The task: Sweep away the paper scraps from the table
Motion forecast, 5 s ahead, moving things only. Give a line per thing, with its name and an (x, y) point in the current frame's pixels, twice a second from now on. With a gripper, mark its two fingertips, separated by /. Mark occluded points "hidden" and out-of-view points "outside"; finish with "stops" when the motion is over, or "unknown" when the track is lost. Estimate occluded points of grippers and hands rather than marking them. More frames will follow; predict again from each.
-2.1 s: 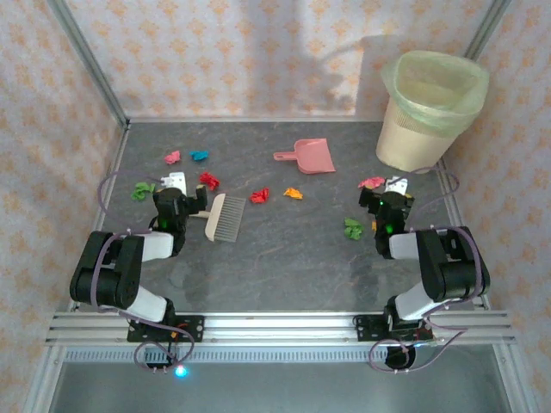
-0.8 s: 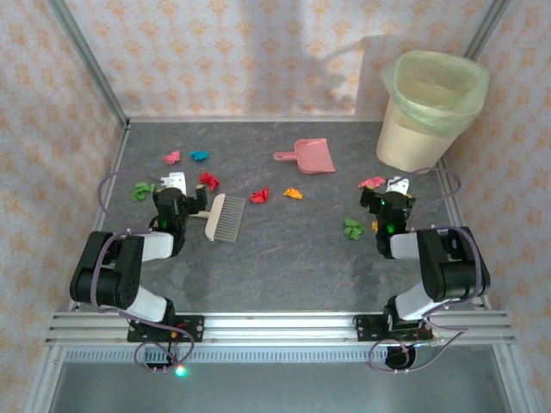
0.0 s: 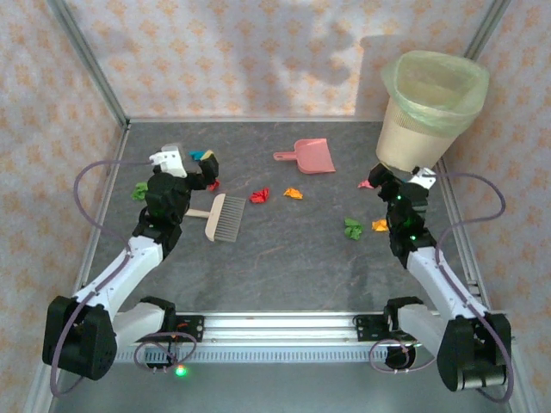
cream hand brush: (216, 217) (216, 217) (216, 217) (216, 217) (216, 217) (217, 217) (217, 218) (218, 219) (220, 224) (222, 229) (223, 234)
robot's left gripper: (176, 156)/(208, 152) (190, 149)/(217, 139) (223, 169)/(250, 160) (170, 207)/(193, 193) (167, 205)/(184, 191) (170, 206)/(185, 193) (174, 215)/(187, 202) (186, 230)/(196, 219) (196, 246)/(205, 235) (184, 232)/(200, 212) (185, 226)/(203, 211)
robot's right gripper: (383, 166)/(408, 182) (357, 166)/(377, 181) (274, 216)/(295, 215) (271, 235)/(291, 231) (271, 232)/(291, 229) (271, 232)/(291, 228) (271, 231)/(289, 229) (247, 231)/(264, 230) (239, 240)/(254, 239) (220, 249)/(236, 246) (233, 247)/(247, 241)

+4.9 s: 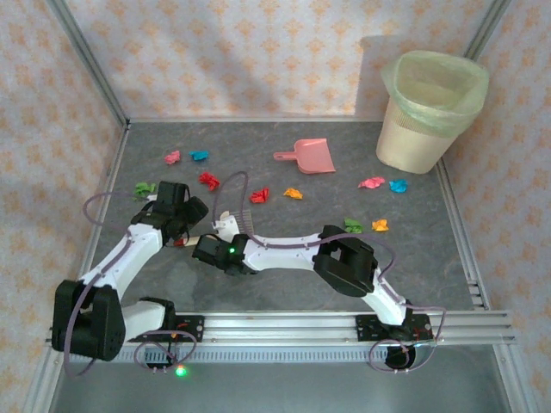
cream hand brush: (223, 232) (224, 238) (224, 240) (224, 240) (239, 244) (241, 244) (236, 244) (236, 233) (246, 231) (255, 229) (258, 227)
robot's left gripper: (182, 225)/(200, 209) (190, 230)/(209, 217) (200, 239)/(218, 228) (208, 251)/(227, 243) (217, 261)/(237, 257) (227, 261)/(247, 257) (232, 257)/(240, 255) (240, 245)/(241, 245) (249, 240)/(250, 239) (257, 241)/(258, 241) (257, 241)/(258, 241)
robot's right gripper: (230, 247)/(244, 242) (251, 243)/(261, 239) (234, 250)/(245, 246) (246, 242)/(256, 240) (263, 233)/(274, 232) (273, 222)/(285, 223) (293, 224)/(304, 227) (282, 224)/(296, 227) (270, 218)/(280, 223) (268, 221)/(276, 226) (269, 221)/(272, 223)

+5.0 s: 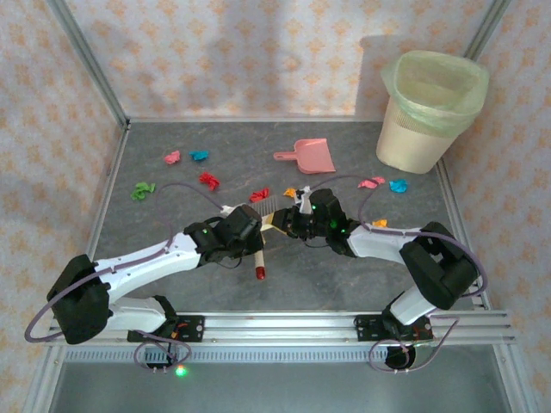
cream hand brush: (258, 227) (262, 223) (265, 221) (267, 220) (270, 219) (275, 213) (235, 185) (193, 179) (186, 180) stops
robot's left gripper: (257, 241)/(258, 241) (247, 236)/(271, 232) (247, 230)/(273, 232) (254, 234)/(274, 233) (267, 228)/(274, 227) (268, 224)/(275, 223) (222, 203)/(229, 201) (188, 215)/(195, 212) stops
robot's right gripper: (269, 221)/(272, 223) (277, 218)/(280, 221) (292, 214)/(293, 219) (299, 211)/(300, 217) (303, 211)/(304, 217) (306, 206)/(307, 217) (332, 188)/(339, 205) (288, 156)/(297, 172) (270, 144)/(280, 163) (284, 148)/(293, 167) (282, 149)/(290, 165)

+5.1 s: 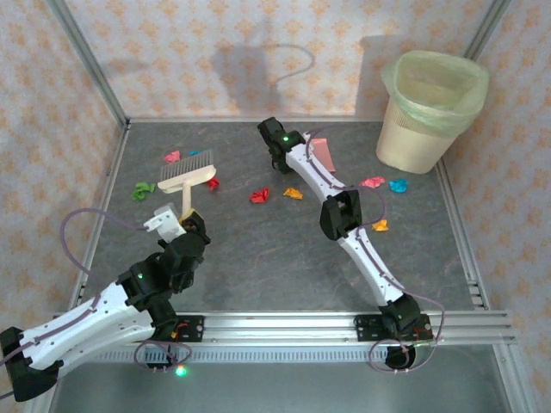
pink dustpan: (310, 156) (309, 150) (314, 135) (331, 152) (307, 184) (273, 219) (244, 229) (238, 231) stops
robot's right gripper: (282, 150)/(290, 164) (289, 152)/(292, 158) (298, 145)/(303, 147) (324, 167)/(330, 166) (337, 218)/(343, 218) (288, 241)/(293, 239) (262, 245)/(266, 243) (253, 246)/(258, 242) (261, 249)/(276, 238) (264, 258)/(280, 241) (263, 264)/(278, 247)

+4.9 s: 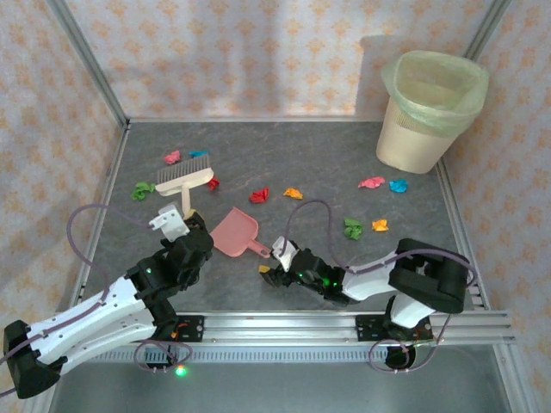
cream hand brush: (185, 182) (185, 182) (185, 182) (186, 182) (194, 180) (214, 175) (234, 169) (251, 178) (259, 193) (260, 206) (257, 207)
pink dustpan: (238, 233) (238, 233) (238, 232) (237, 231) (239, 232) (249, 232) (260, 232) (267, 233) (271, 231) (273, 228) (278, 225)
red paper scrap: (259, 196) (259, 196) (259, 196) (259, 196) (259, 196) (259, 196) (259, 196) (259, 196) (260, 204) (262, 218) (265, 223)
robot's left gripper: (184, 215)/(191, 212) (185, 215)/(192, 212) (185, 215)/(192, 212) (185, 215)/(192, 212) (185, 215)/(192, 212) (184, 210)/(191, 207) (217, 177)/(225, 175) (251, 178)/(259, 178) (252, 193)/(259, 193) (247, 210)/(255, 209) (245, 215)/(252, 214)
robot's right gripper: (263, 265)/(277, 247) (261, 261)/(274, 247) (258, 254)/(266, 244) (257, 248)/(261, 244) (253, 240)/(257, 235) (275, 237)/(279, 233) (281, 244)/(286, 241) (284, 246)/(288, 242) (285, 242)/(290, 239) (285, 239)/(290, 236) (290, 236)/(294, 233)

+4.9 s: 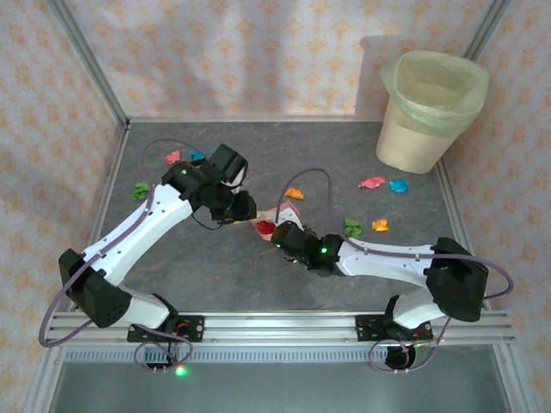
cream hand brush: (254, 213) (268, 183) (286, 171) (290, 188) (289, 207) (278, 192) (269, 183) (265, 193) (260, 200) (253, 192) (247, 185)
pink dustpan: (278, 225) (279, 225) (282, 224) (294, 229) (304, 229) (302, 228) (293, 227) (284, 226) stops
red paper scrap: (265, 227) (266, 206) (263, 202) (263, 202) hidden (263, 202) (265, 206) (267, 212) (270, 217) (275, 220) (279, 223)
orange paper scrap: (293, 194) (293, 194) (293, 195) (294, 202) (295, 221) (292, 233) (284, 233) (275, 232) stops
robot's left gripper: (245, 218)/(252, 216) (254, 188)/(261, 186) (276, 171)/(283, 170) (276, 185)/(283, 185) (283, 210)/(290, 211) (268, 195)/(275, 195) (242, 180)/(249, 179) (247, 194)/(254, 193) (250, 210)/(257, 209) (252, 213)/(259, 211) (237, 197)/(243, 194)
robot's right gripper: (288, 237)/(293, 234) (293, 237)/(297, 234) (295, 236)/(300, 234) (310, 248)/(315, 246) (316, 250)/(321, 248) (311, 249)/(316, 247) (303, 252)/(308, 250) (292, 250)/(297, 247) (291, 247)/(295, 244) (292, 247)/(297, 245) (296, 249)/(300, 247)

